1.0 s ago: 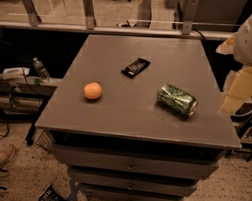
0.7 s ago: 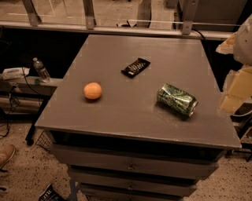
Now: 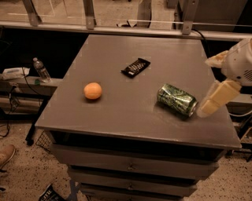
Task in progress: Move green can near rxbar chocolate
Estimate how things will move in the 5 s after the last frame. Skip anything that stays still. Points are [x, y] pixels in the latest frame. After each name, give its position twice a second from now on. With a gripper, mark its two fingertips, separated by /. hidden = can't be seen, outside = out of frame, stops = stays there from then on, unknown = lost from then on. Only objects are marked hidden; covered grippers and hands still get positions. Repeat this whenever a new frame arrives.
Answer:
green can: [178, 100] [178, 100] [178, 100] [178, 100] [175, 100] [173, 97] [176, 84] [177, 74] [176, 73] [168, 70] [161, 69]
robot gripper: [200, 114]/[206, 62] [187, 114]/[199, 69] [180, 116]/[195, 74] [175, 118]/[191, 80] [174, 114]/[185, 88] [174, 106]/[182, 87] [177, 92]/[184, 74] [179, 82]/[186, 64] [177, 80]/[183, 63] [170, 76]/[175, 59] [163, 75]/[167, 58]

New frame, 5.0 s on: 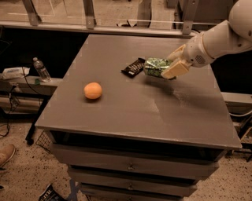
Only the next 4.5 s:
robot gripper: [163, 75]/[167, 58] [163, 74]/[167, 58] [162, 73]/[166, 58] [161, 73]/[165, 58] [160, 74]/[164, 58] [159, 79]/[166, 54] [160, 84]/[169, 48] [168, 79]/[180, 39] [185, 72]/[202, 24] [203, 64]/[230, 11]

